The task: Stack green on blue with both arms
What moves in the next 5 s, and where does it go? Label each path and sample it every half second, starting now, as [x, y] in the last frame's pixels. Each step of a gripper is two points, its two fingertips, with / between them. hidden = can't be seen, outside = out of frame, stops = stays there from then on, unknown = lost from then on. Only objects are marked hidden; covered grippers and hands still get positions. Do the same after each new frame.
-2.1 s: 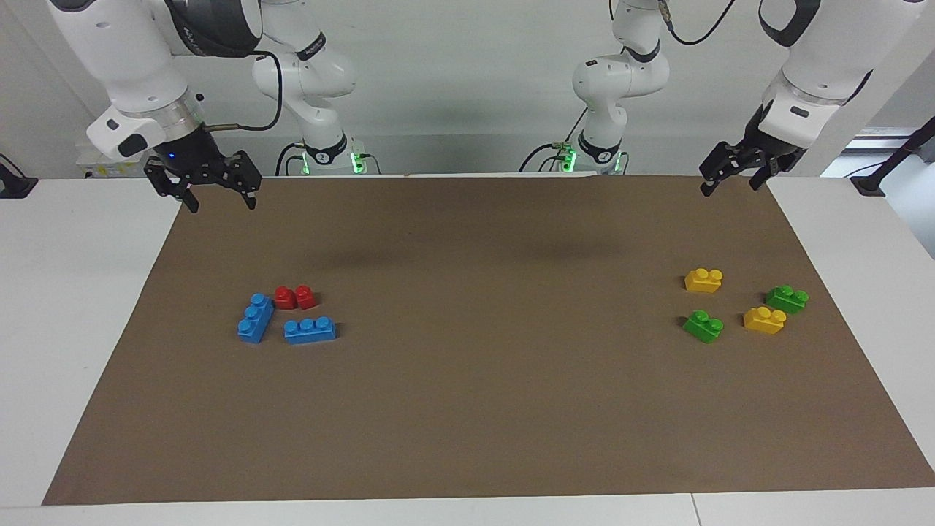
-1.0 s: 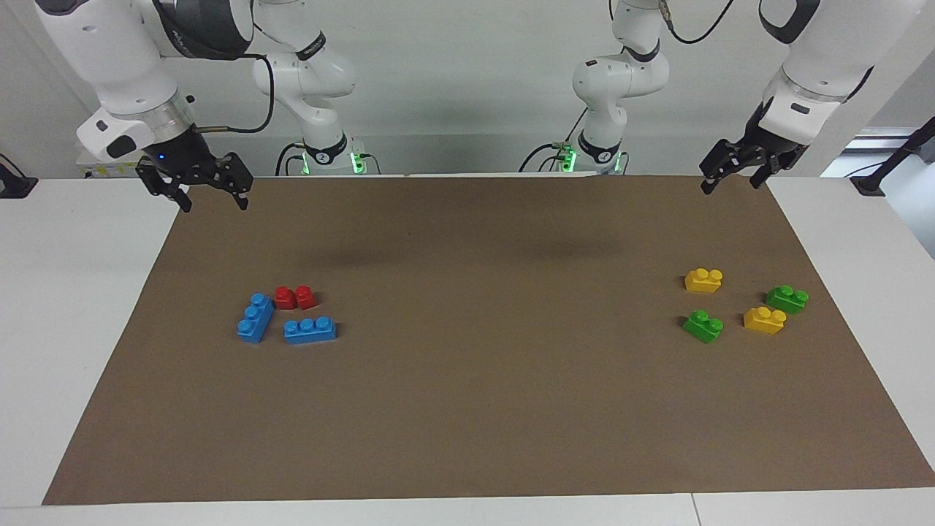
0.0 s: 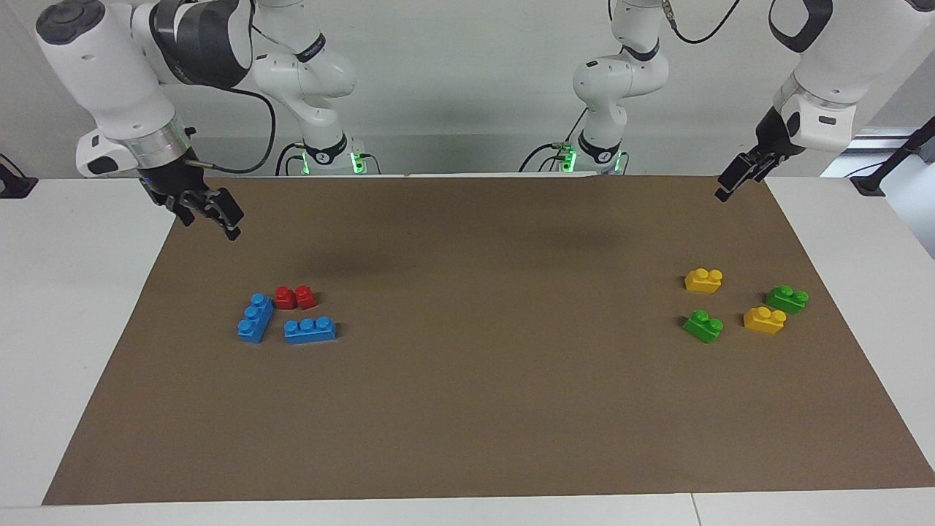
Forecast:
robot's left gripper: [724, 196]/[756, 178] [721, 214]/[739, 188] [715, 235]/[727, 207] [708, 279]/[718, 250] [705, 308]/[715, 279] [710, 327]/[719, 297] [713, 341]/[721, 311] [708, 345]/[717, 315] [706, 347]/[716, 317] [707, 342]/[714, 325] [708, 339]/[713, 329]
robot's right gripper: [192, 223]/[234, 236] [225, 250]/[243, 279] [255, 270]/[262, 306] [271, 292]/[275, 329] [279, 293]/[281, 331] [283, 297]/[282, 335] [290, 302]/[288, 339] [295, 307]/[290, 344] [297, 314]/[292, 348] [301, 326]/[298, 345] [304, 329]/[302, 342]

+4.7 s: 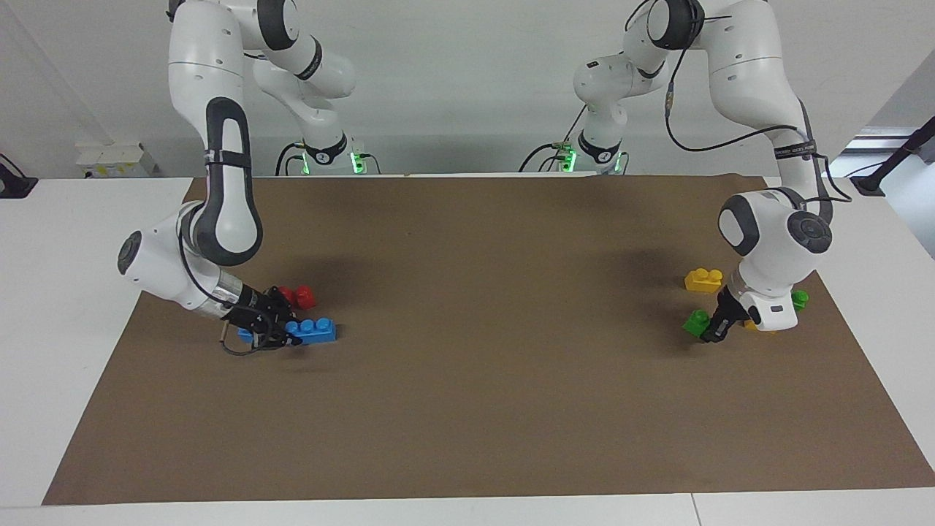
long blue brick: [310, 330] [316, 329] [360, 308] [410, 291] [463, 290] [476, 289] [488, 288] stops
small green brick: [701, 323] [701, 322] [704, 304] [698, 284] [664, 257] [609, 246] [555, 240] [526, 246] [510, 255] [502, 263] [498, 270]
robot's left gripper: [708, 339]/[713, 329] [709, 339]/[714, 329] [720, 321]/[724, 310] [709, 298]/[710, 286] [679, 270]/[675, 256] [617, 258]/[613, 245] [567, 252]/[563, 240] [535, 257]/[531, 246] [519, 268]/[516, 257] [509, 271]/[507, 260] [507, 280]/[504, 269]
robot's right gripper: [303, 328]/[300, 343] [307, 328]/[305, 342] [344, 309]/[344, 324] [406, 286]/[407, 300] [451, 287]/[451, 300] [471, 282]/[470, 295] [480, 284]/[480, 296] stops

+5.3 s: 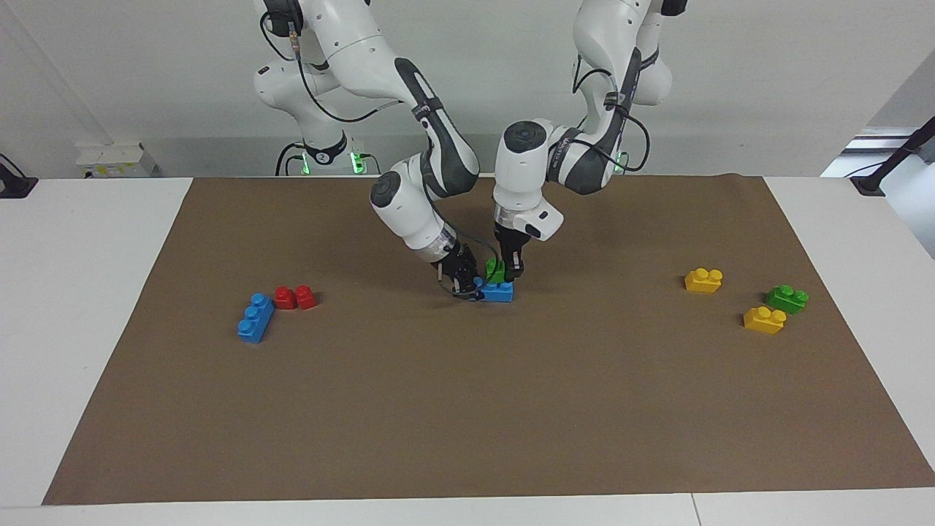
robot's left gripper: [509, 282]/[506, 271] [509, 286]/[506, 276] [508, 289]/[506, 279] [509, 292]/[507, 278] [533, 287]/[527, 258] [538, 279]/[530, 251] [557, 287]/[558, 257] [584, 294]/[594, 264] [612, 295]/[631, 267] [644, 286]/[671, 262] [685, 266]/[720, 248]
robot's right gripper: [482, 286]/[482, 298] [482, 286]/[482, 298] [482, 286]/[482, 298] [482, 286]/[482, 298] [482, 286]/[482, 298] [476, 279]/[475, 306] [459, 285]/[455, 315] [417, 278]/[419, 311] [355, 266]/[368, 294] [305, 252]/[331, 269] [263, 240]/[301, 246]

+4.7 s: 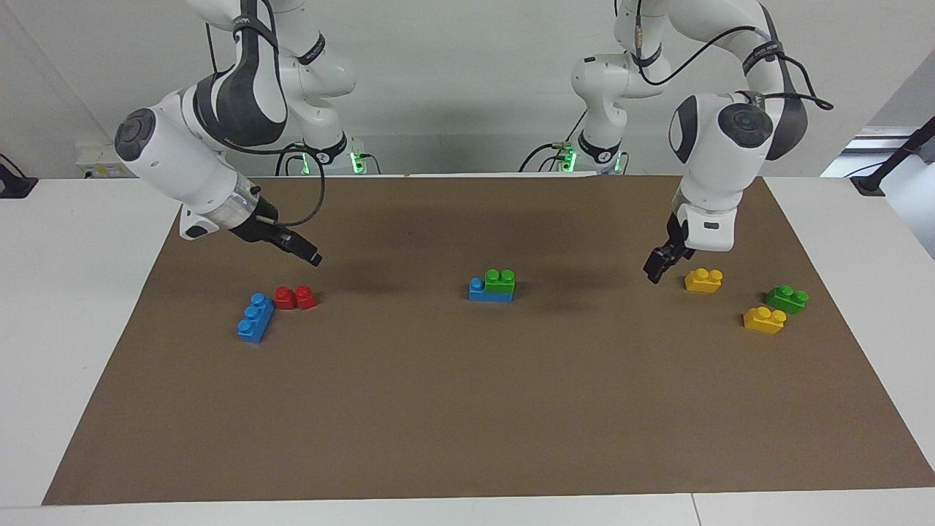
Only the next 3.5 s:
robot's left gripper: [656, 280]/[686, 258] [694, 258]/[732, 242] [704, 232]/[747, 221] [698, 212]/[745, 208] [697, 209]/[741, 204] [704, 203]/[749, 198] [705, 199]/[752, 196] [708, 198]/[756, 194]
robot's right gripper: [288, 248]/[318, 262] [253, 233]/[293, 237] [233, 208]/[278, 210] [213, 200]/[262, 202] [205, 201]/[256, 203] stops

